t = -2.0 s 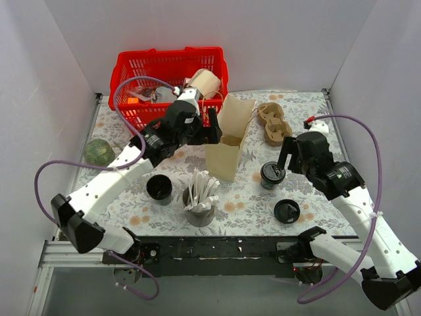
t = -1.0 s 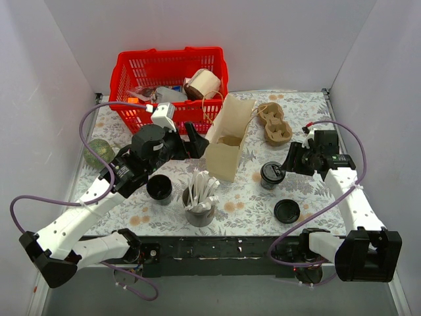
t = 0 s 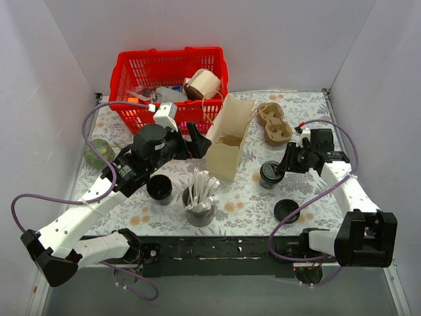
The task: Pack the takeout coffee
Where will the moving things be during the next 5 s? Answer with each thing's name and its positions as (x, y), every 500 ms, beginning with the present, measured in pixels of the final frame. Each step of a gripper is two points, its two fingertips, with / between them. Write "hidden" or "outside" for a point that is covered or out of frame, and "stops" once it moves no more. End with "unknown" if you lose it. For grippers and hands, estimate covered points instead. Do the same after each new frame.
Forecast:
dark coffee cup with black lid: (271, 174) (271, 174) (274, 162) (285, 103) (255, 85) (253, 113) (245, 126) (236, 133) (239, 122) (245, 117) (239, 129)
brown paper bag: (228, 139) (228, 139) (228, 139) (228, 139) (228, 139) (235, 145) (238, 147) stops
robot's left gripper: (188, 141)/(211, 141) (188, 141)/(211, 141) (187, 141)/(211, 140) (196, 132)/(218, 130) (213, 129)/(215, 129) (223, 133)/(224, 133) (219, 132)/(232, 136) (203, 123)/(224, 126) (199, 127)/(221, 129) stops
robot's right gripper: (278, 168)/(284, 168) (282, 168)/(282, 168) (287, 157)/(288, 157) (308, 98)/(310, 98) (269, 78)/(270, 78) (264, 101)/(265, 101) (255, 117)/(255, 117) (244, 123)/(245, 123) (252, 113)/(252, 113) (260, 107)/(260, 107) (250, 119)/(250, 119)

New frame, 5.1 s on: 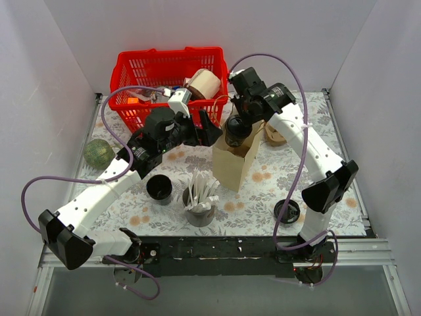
dark coffee cup with black lid: (237, 131) hidden hidden hidden hidden hidden hidden hidden hidden hidden (226, 155)
robot's left gripper: (200, 129)/(222, 131) (199, 136)/(220, 136) (197, 140)/(218, 140) (193, 141)/(214, 141) stops
robot's right gripper: (249, 120)/(249, 120) (246, 139)/(246, 139) (241, 147)/(241, 147) (238, 154)/(238, 154) (235, 157)/(235, 157) (236, 158)/(236, 158) (235, 159)/(237, 158) (233, 161)/(240, 158) (232, 160)/(242, 155) (231, 159)/(242, 153) (233, 154)/(245, 148)

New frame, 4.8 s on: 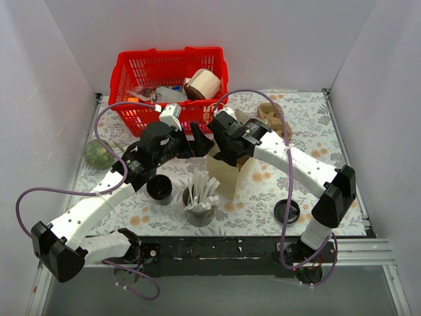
dark coffee cup with black lid: (227, 158) (225, 151) (231, 153) (232, 161) (231, 164) (229, 165) (229, 165) (229, 165) (229, 164) (223, 156) (237, 163)
brown paper bag: (234, 155) (234, 155) (233, 156) (233, 156) (233, 156) (233, 156) (233, 156) (233, 156) (232, 155) (228, 144) (244, 155)
robot's left gripper: (191, 143)/(213, 142) (192, 143)/(213, 142) (192, 143)/(213, 143) (192, 143)/(213, 143) (193, 141)/(215, 141) (198, 139)/(219, 139) (201, 136)/(223, 137) (203, 136)/(224, 136) (213, 137)/(220, 138) (218, 128)/(219, 129) (232, 138)/(233, 138)
robot's right gripper: (231, 156)/(243, 150) (234, 145)/(247, 140) (235, 124)/(250, 119) (236, 129)/(248, 125) (238, 129)/(250, 125) (237, 132)/(249, 127) (237, 131)/(249, 127) (238, 134)/(250, 130) (237, 136)/(250, 132) (233, 136)/(246, 131) (231, 149)/(248, 147)

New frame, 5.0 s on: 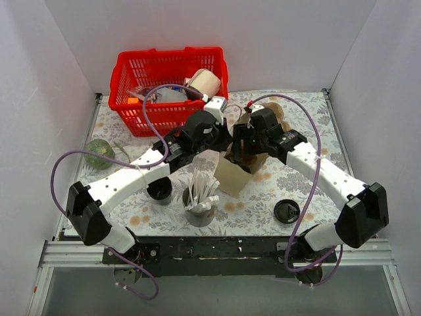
dark coffee cup with black lid: (237, 164) hidden hidden hidden (246, 173) (240, 159) (239, 164) (241, 173) (240, 179) (239, 184) (237, 187)
brown paper bag: (245, 156) (249, 156) (245, 163) (250, 163) (252, 157) (253, 146) (254, 152) (252, 160) (251, 167) (250, 172) (247, 174)
robot's left gripper: (232, 139)/(233, 139) (235, 142)/(236, 143) (237, 147)/(238, 147) (238, 148)/(240, 148) (238, 147)/(239, 147) (240, 131)/(241, 131) (237, 146)/(238, 147) (243, 162)/(244, 163) (236, 167)/(237, 168) (232, 174)/(233, 175) (234, 175)/(235, 176)
robot's right gripper: (232, 149)/(248, 148) (235, 155)/(253, 155) (233, 163)/(246, 163) (243, 159)/(243, 159) (258, 132)/(258, 132) (246, 145)/(263, 146) (246, 155)/(262, 159) (241, 153)/(256, 156) (244, 167)/(259, 168) (235, 183)/(250, 180) (231, 186)/(246, 180)

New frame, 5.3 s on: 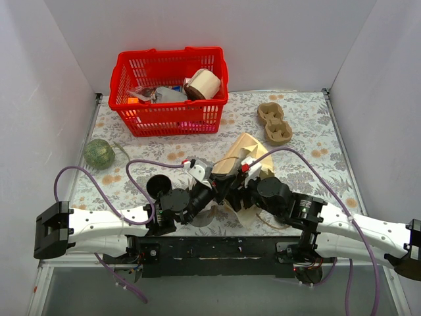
dark coffee cup with black lid: (236, 188) (239, 186) (242, 184) hidden hidden hidden hidden (261, 149) (259, 148) (256, 146) (251, 144)
brown paper bag: (245, 176) (248, 174) (252, 171) (254, 169) (255, 169) (254, 168) (253, 166) (257, 167) (254, 169) (250, 168) (249, 167)
robot's left gripper: (235, 175)/(236, 175) (236, 174)/(237, 175) (239, 175)/(240, 176) (243, 174)/(244, 174) (246, 176)/(247, 177) (245, 175)/(246, 175) (244, 172)/(245, 172) (244, 159)/(245, 160) (240, 158)/(241, 158) (234, 158)/(239, 158) (216, 155)/(237, 154)
robot's right gripper: (224, 194)/(237, 184) (236, 188)/(254, 180) (241, 182)/(260, 181) (238, 180)/(255, 183) (243, 179)/(243, 180) (249, 172)/(249, 172) (258, 152)/(258, 152) (255, 156)/(255, 156) (256, 153)/(256, 153) (252, 153)/(252, 153) (249, 151)/(249, 151)

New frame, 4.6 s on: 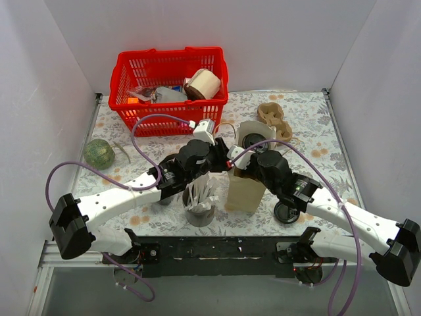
dark coffee cup with black lid: (255, 145) (250, 143) (249, 143) (249, 145) (257, 136) (258, 140) (260, 142) (261, 139) (261, 136) stops
robot's left gripper: (231, 157)/(239, 157) (214, 153)/(236, 153) (209, 147)/(232, 147) (202, 147)/(226, 147) (206, 140)/(231, 140) (218, 121)/(243, 121) (230, 113)/(252, 113) (241, 127)/(258, 129) (244, 135)/(256, 135) (240, 135)/(259, 134) (241, 118)/(260, 119)
robot's right gripper: (251, 152)/(251, 152) (247, 150)/(247, 150) (246, 150)/(246, 150) (247, 151)/(247, 151) (254, 143)/(254, 143) (261, 147)/(261, 147) (260, 150)/(260, 150) (260, 150)/(260, 150) (259, 146)/(259, 146) (259, 143)/(259, 143) (261, 140)/(261, 140)

